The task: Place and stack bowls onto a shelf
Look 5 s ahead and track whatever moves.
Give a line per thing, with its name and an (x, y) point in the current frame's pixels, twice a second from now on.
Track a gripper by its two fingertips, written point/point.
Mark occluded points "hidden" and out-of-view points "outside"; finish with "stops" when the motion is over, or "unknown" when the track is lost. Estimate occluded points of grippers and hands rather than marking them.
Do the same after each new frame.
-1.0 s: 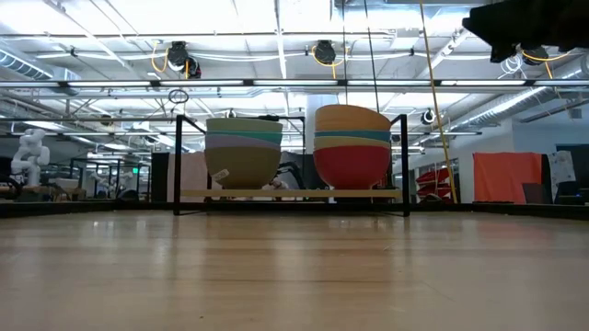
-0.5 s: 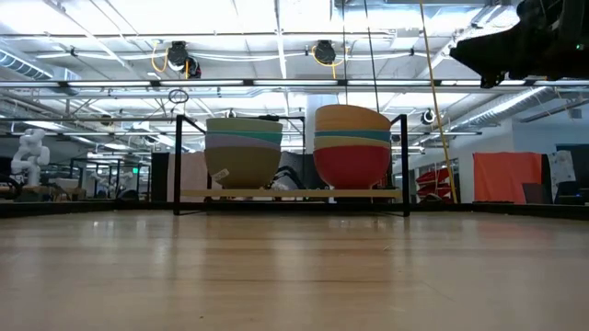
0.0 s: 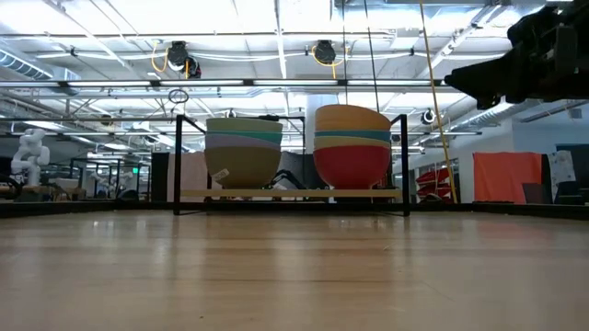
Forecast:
robot's left gripper: outside (105, 9)/(100, 7) (129, 41)/(125, 40) (143, 80)/(139, 79) (143, 101)/(139, 101) stops
robot's right gripper: (453, 72)/(447, 77) (452, 76)/(446, 81) (452, 80)/(446, 85) (453, 88)/(446, 90) (453, 93)/(446, 94) (452, 89)/(446, 91) stops

